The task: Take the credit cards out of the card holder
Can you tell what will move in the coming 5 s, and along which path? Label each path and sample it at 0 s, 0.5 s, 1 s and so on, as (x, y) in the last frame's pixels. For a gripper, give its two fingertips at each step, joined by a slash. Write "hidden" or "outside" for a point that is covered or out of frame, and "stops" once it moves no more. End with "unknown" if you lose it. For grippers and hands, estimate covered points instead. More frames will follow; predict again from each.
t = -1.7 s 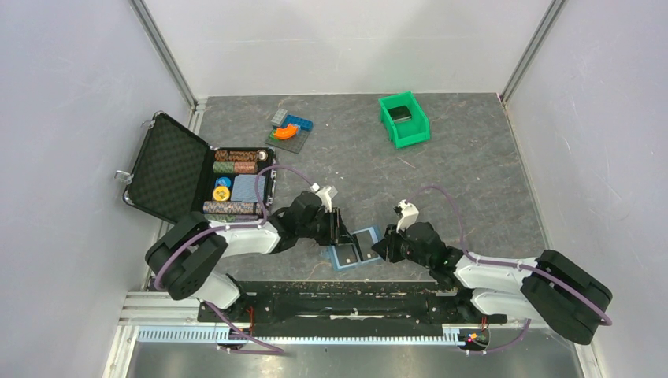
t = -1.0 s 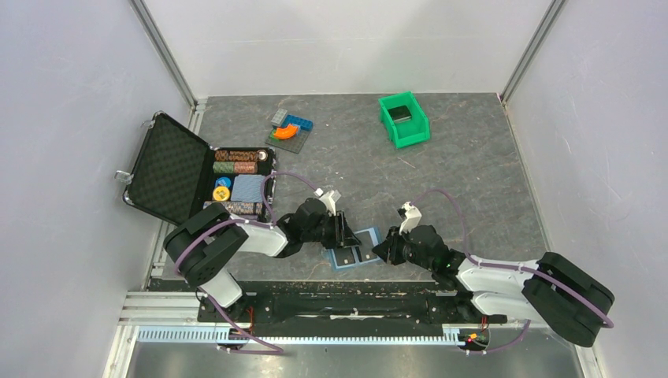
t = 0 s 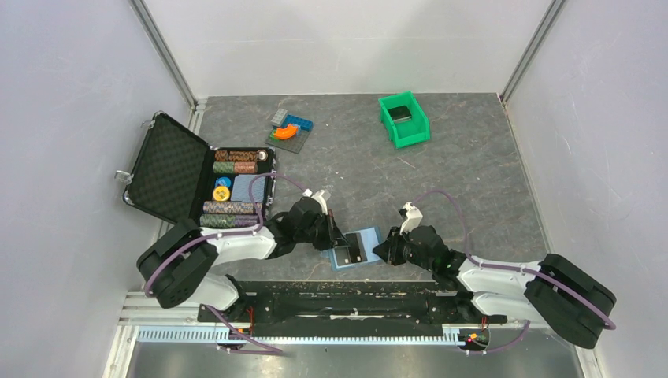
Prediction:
black credit card: (354, 247) (339, 241) (338, 248) (341, 260) (343, 270) (343, 270) (346, 260) (358, 211) (400, 137) (406, 103) (402, 104)
robot's left gripper: (349, 243)/(349, 243) (335, 237)/(335, 237) (328, 241)/(328, 241) (335, 256)/(335, 256) (337, 263)/(337, 263) (338, 264)/(338, 264) (337, 260)/(338, 262) (312, 228)/(331, 242) (286, 220)/(311, 231) stops
robot's right gripper: (374, 249)/(377, 248) (376, 248)/(380, 247) (366, 235)/(370, 231) (355, 250)/(361, 236) (351, 257)/(353, 246) (350, 260)/(351, 254) (353, 257)/(353, 256) (365, 211)/(365, 211) (410, 129)/(410, 128) (412, 99)/(412, 99) (409, 99)/(409, 99)

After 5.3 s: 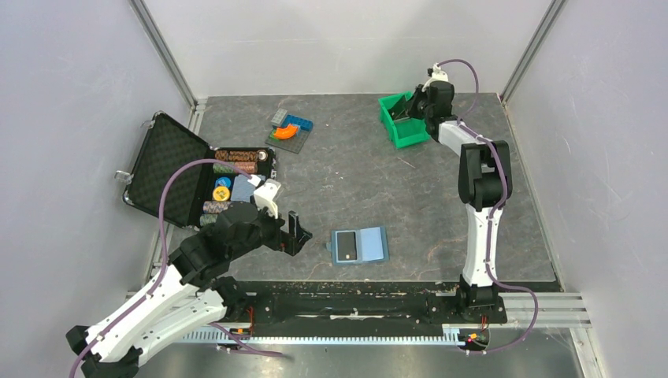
robot's left gripper: (286, 222)/(311, 233) (290, 224)/(313, 236) (290, 224)/(314, 236) (292, 224)/(315, 237) (291, 222)/(315, 234) (277, 217)/(303, 227) (299, 226)/(319, 235) (336, 240)/(336, 240) (343, 243)/(343, 243) (341, 248)/(341, 248) (336, 249)/(336, 249)
robot's right gripper: (406, 105)/(406, 105) (404, 103)/(404, 103) (403, 104)/(406, 105) (407, 100)/(413, 103) (414, 101)/(421, 104) (385, 170)/(396, 171) (362, 236)/(368, 234) (368, 246)/(373, 244) (362, 244)/(366, 242) (358, 250)/(361, 250) (359, 251)/(362, 250)

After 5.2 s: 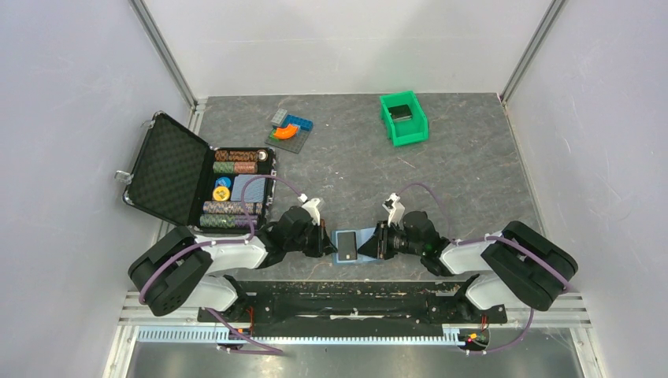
black credit card: (347, 246) (347, 246) (347, 246) (347, 246) (347, 246) (350, 247) (352, 247) (355, 247) (368, 240) (368, 236) (364, 235)
robot's left gripper: (336, 249)/(336, 249) (337, 250)/(337, 250) (337, 250)/(337, 250) (337, 250)/(337, 250) (337, 250)/(337, 250) (336, 250)/(336, 250) (337, 249)/(337, 249) (337, 249)/(337, 249) (335, 250)/(335, 250) (335, 241)/(347, 242) (346, 235)/(357, 238)
robot's right gripper: (358, 250)/(360, 250) (355, 247)/(357, 246) (355, 246)/(357, 246) (353, 245)/(355, 245) (354, 245)/(354, 245) (358, 244)/(358, 244) (359, 248)/(359, 248) (364, 247)/(364, 247) (377, 239)/(377, 239) stops

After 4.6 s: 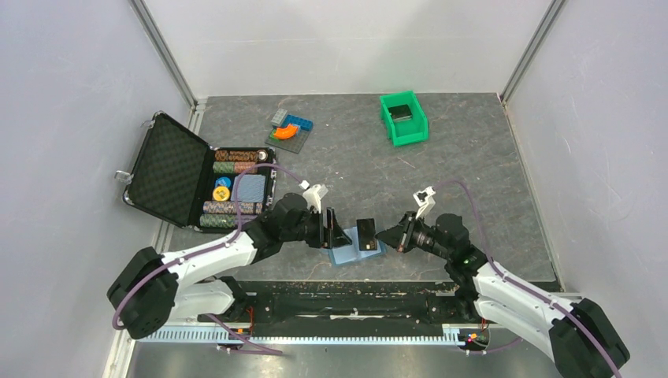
black credit card: (366, 235) (363, 235) (363, 232) (362, 236) (361, 244) (359, 254) (359, 254) (361, 246) (374, 204) (399, 152) (409, 114)
robot's left gripper: (338, 239)/(351, 241) (349, 235)/(359, 237) (358, 239)/(358, 239) (356, 241)/(356, 241) (353, 254)/(353, 254) (350, 259)/(350, 259) (351, 259)/(351, 259) (343, 251)/(354, 259) (317, 227)/(337, 237) (290, 224)/(315, 235) (289, 223)/(313, 235)
robot's right gripper: (375, 236)/(375, 236) (372, 236)/(372, 236) (372, 234)/(372, 234) (370, 241)/(372, 238) (372, 243)/(375, 234) (373, 244)/(372, 240) (371, 242)/(371, 241) (372, 238)/(372, 238) (385, 196)/(385, 196) (416, 147)/(416, 147) (428, 100)/(428, 101)

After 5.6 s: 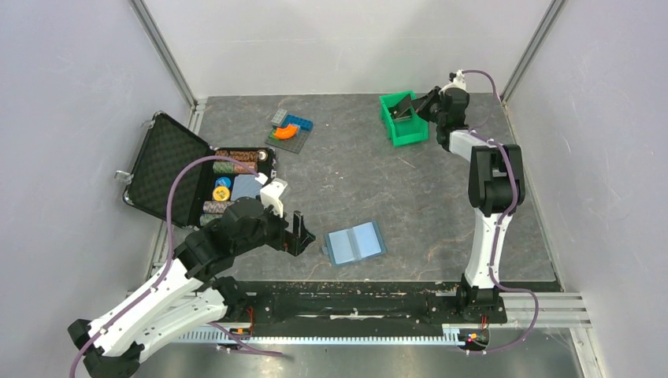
robot's left gripper: (289, 224)/(313, 236) (289, 224)/(313, 235) (290, 225)/(314, 237) (290, 225)/(313, 237) (289, 225)/(313, 237) (282, 222)/(308, 233) (280, 224)/(308, 230) (297, 233)/(322, 236) (306, 243)/(327, 245) (321, 253)/(322, 253) (327, 249)/(327, 249)
robot's right gripper: (414, 102)/(414, 102) (409, 100)/(409, 100) (408, 102)/(408, 103) (408, 101)/(411, 103) (410, 92)/(415, 94) (410, 114)/(419, 117) (373, 201)/(383, 201) (368, 231)/(379, 230) (367, 229)/(378, 227) (362, 234)/(374, 231) (350, 248)/(366, 241)

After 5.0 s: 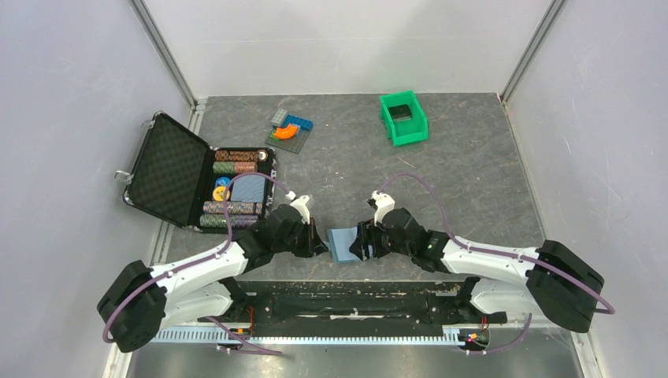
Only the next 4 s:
blue card holder: (353, 244) (353, 245) (351, 247) (349, 248) (347, 249) (345, 249) (343, 250) (340, 248) (336, 237)
robot's right gripper: (351, 248)/(367, 241) (348, 246)/(364, 237) (346, 249)/(362, 241) (341, 249)/(355, 240) (341, 252)/(354, 244) (344, 252)/(359, 244) (339, 258)/(354, 248) (340, 256)/(354, 247) (347, 248)/(361, 240)

